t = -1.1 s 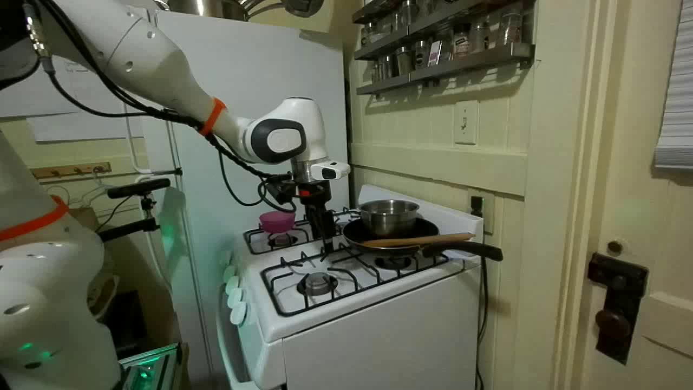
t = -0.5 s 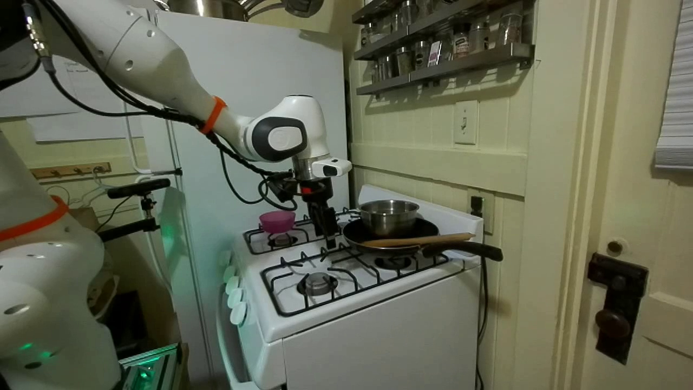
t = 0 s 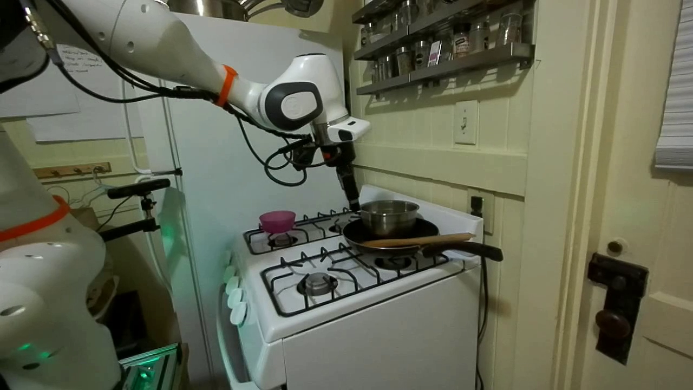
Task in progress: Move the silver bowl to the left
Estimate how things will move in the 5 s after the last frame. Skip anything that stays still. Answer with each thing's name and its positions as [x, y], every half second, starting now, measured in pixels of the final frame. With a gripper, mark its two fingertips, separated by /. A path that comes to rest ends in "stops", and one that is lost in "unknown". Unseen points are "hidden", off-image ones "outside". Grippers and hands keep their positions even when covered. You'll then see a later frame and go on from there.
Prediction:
silver bowl: [389, 218] [389, 218] [389, 217] [388, 212] [380, 196] [354, 174] [348, 182] [343, 192] [339, 202] stops
gripper: [356, 211]/[350, 198] [389, 213]/[385, 196] [397, 230]/[394, 215] [398, 231]/[397, 227] [391, 205]/[390, 205] [364, 183]/[363, 182] [349, 197]/[348, 197] [349, 210]/[348, 209] [352, 211]/[351, 210] [352, 212]/[346, 207] [359, 179]/[343, 175]

